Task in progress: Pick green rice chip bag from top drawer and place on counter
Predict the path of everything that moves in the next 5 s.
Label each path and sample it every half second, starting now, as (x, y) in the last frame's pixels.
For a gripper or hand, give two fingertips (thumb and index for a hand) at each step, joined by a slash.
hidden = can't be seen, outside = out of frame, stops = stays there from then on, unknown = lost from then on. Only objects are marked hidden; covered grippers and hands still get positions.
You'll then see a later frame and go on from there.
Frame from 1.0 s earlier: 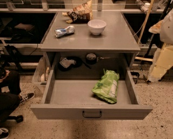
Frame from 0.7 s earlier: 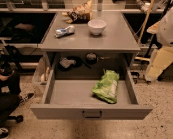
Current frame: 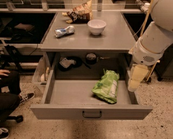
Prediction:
robot gripper: (131, 90)/(129, 53) (122, 85)/(121, 60) (113, 81)/(114, 67) (106, 78)/(108, 72) (102, 78)/(104, 72) (102, 86)/(105, 78) (101, 89)/(104, 81) (99, 90)/(103, 82) (99, 91)/(103, 82) (99, 89)/(103, 82) (102, 84)/(105, 79)

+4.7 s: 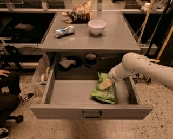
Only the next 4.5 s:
green rice chip bag: (105, 89) (108, 84) (123, 71) (150, 49) (151, 35) (137, 28) (127, 23) (122, 24) (123, 28) (124, 30)
robot gripper: (99, 88)/(102, 82) (103, 82)/(106, 77) (120, 69)/(124, 62) (147, 45)/(151, 37) (149, 32)/(153, 24) (134, 26)/(139, 18) (124, 21)/(128, 15) (119, 22)/(122, 16) (119, 26)/(122, 19) (119, 28)/(123, 21)
human hand on the left: (1, 79)/(8, 76) (1, 79)/(8, 76) (1, 79)/(8, 76) (0, 79)/(7, 76) (1, 76)/(6, 74) (1, 74)/(6, 73) (1, 75)/(7, 74) (1, 76)/(7, 74) stops
human hand on the right: outside outside outside outside outside (15, 71)/(23, 73) (18, 81)/(25, 84) (18, 89)/(24, 93) outside outside

